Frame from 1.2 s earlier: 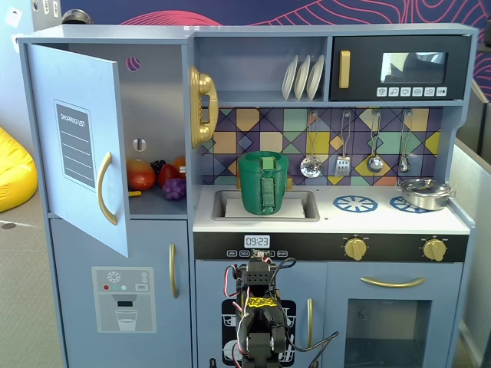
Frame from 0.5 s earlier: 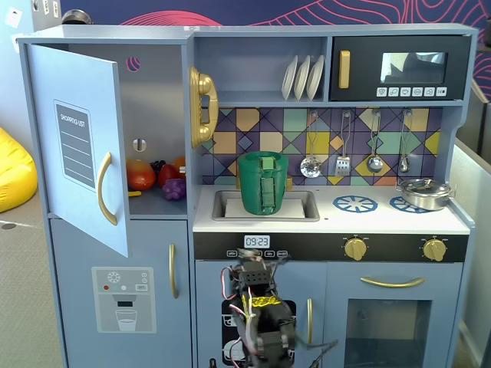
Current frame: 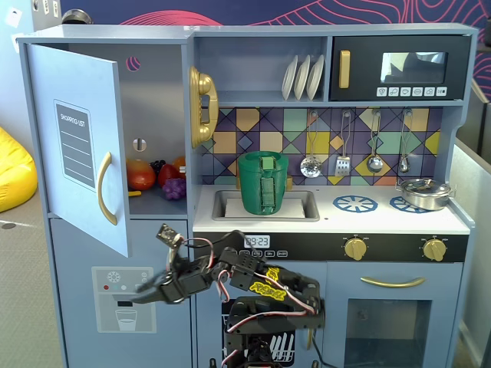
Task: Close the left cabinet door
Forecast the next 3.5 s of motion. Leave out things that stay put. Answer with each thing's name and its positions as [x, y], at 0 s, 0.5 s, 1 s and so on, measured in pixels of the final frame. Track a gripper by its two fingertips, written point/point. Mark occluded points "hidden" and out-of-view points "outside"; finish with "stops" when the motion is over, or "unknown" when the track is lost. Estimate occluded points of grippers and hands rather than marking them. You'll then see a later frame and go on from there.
blue cabinet door with shopping list: [80, 143] [80, 143] [84, 141] [89, 139] [103, 133] [110, 129] stops
black robot gripper: [131, 301]/[136, 291] [75, 277]/[78, 266] [73, 265]/[76, 255] [78, 250]/[82, 240] [115, 224]/[122, 216] [159, 220]/[166, 212] [213, 248]/[216, 239] [259, 281]/[259, 271]

